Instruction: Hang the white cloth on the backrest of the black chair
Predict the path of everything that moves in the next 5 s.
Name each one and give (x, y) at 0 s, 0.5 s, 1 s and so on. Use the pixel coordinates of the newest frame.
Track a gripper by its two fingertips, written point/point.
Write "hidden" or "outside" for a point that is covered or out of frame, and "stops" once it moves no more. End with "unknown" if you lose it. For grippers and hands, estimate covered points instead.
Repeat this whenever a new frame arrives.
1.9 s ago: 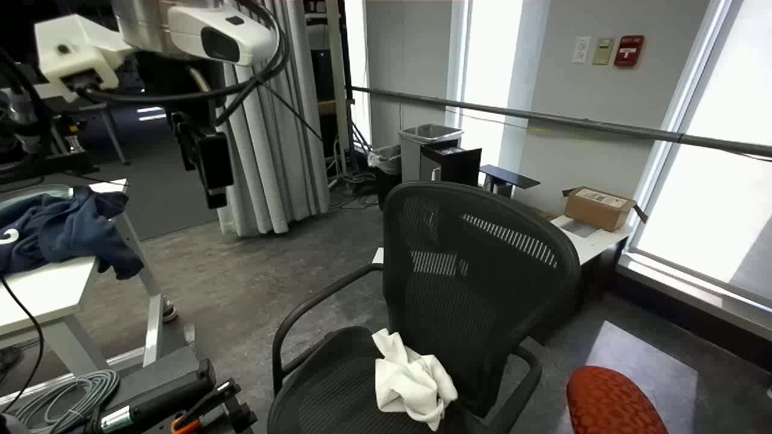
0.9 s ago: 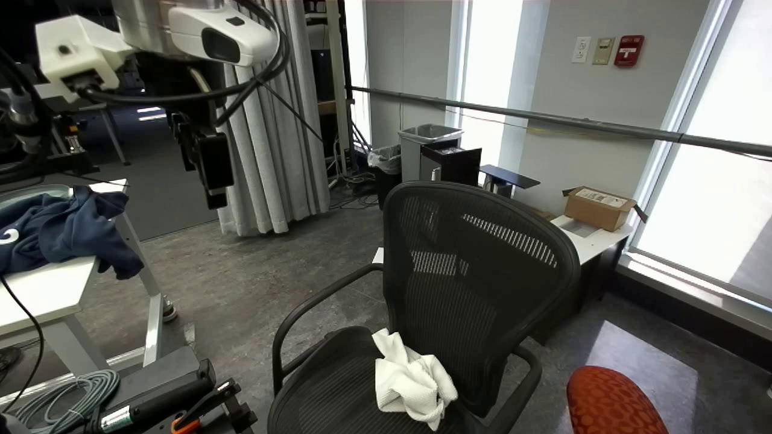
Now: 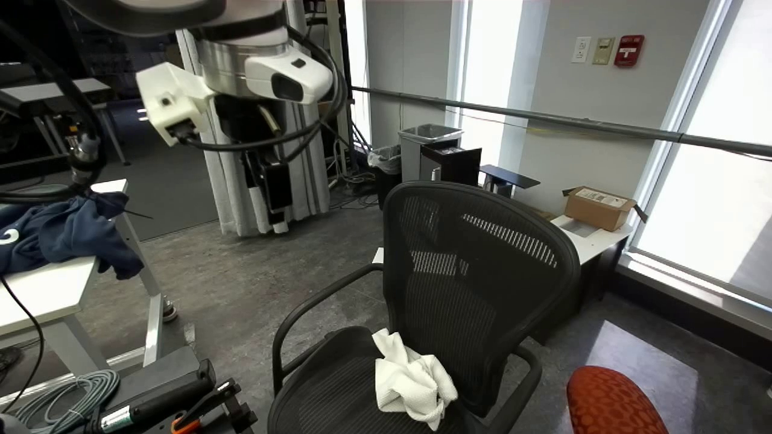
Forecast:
gripper: (276, 220)/(256, 187) (328, 246)/(307, 216) (364, 254)/(340, 230) (370, 252)/(347, 229) (370, 257)/(347, 234) (402, 294)/(385, 269) (424, 308)/(407, 287) (435, 327)/(417, 308) (434, 347)/(417, 328) (430, 364)/(415, 343) (427, 372)/(414, 351)

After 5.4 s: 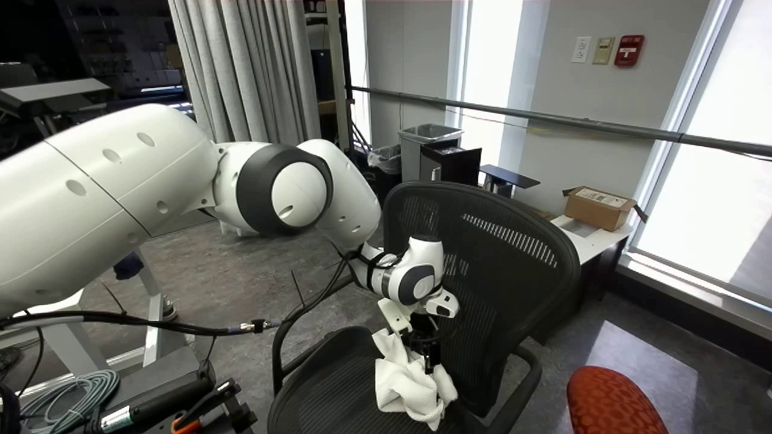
gripper: (428, 371)/(415, 350) (426, 385)/(412, 364) (421, 405)/(408, 387) (421, 399)/(416, 393) (427, 397)/(418, 386) (444, 383)/(427, 366) (450, 381)/(433, 363) (436, 407)/(414, 388) (430, 416)/(412, 401) (424, 407)/(419, 402) (430, 396)/(427, 394)

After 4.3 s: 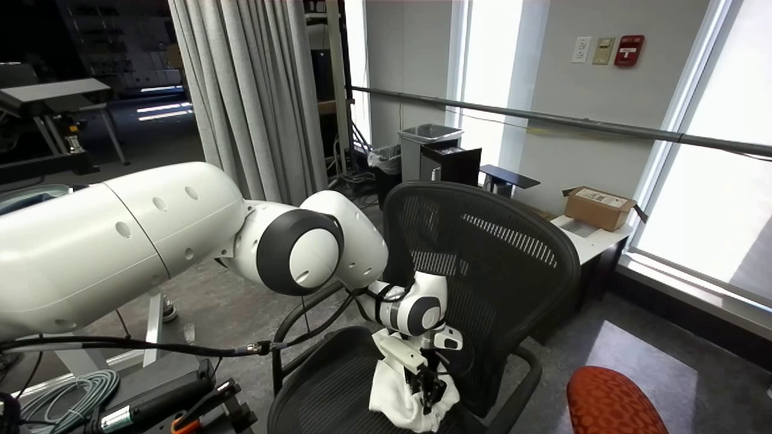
white cloth: (411, 386) (415, 378) (420, 371) (424, 363) (431, 340) (436, 321) (437, 315) (436, 311) (439, 283) (444, 250) (447, 249)
gripper: (427, 411)/(416, 401) (424, 405)/(422, 402) (439, 375)/(436, 372) (453, 328)/(451, 326) (461, 292)/(458, 290) (468, 246)/(466, 244) (468, 245)/(466, 243) (467, 243)/(464, 241) (462, 193)/(459, 191) (480, 137)/(477, 135) (494, 137)/(492, 135)

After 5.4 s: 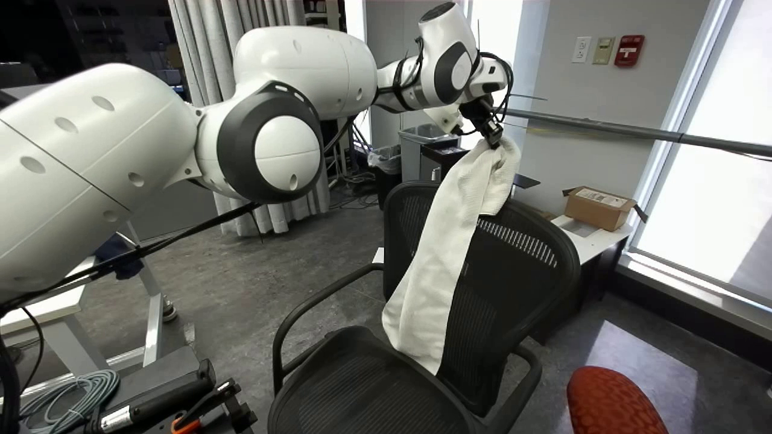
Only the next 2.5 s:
gripper: (497, 147)/(495, 145) (497, 165)/(495, 163) (497, 167)/(495, 165) (497, 167)/(495, 165) (499, 170)/(493, 164) (501, 171)/(486, 158)

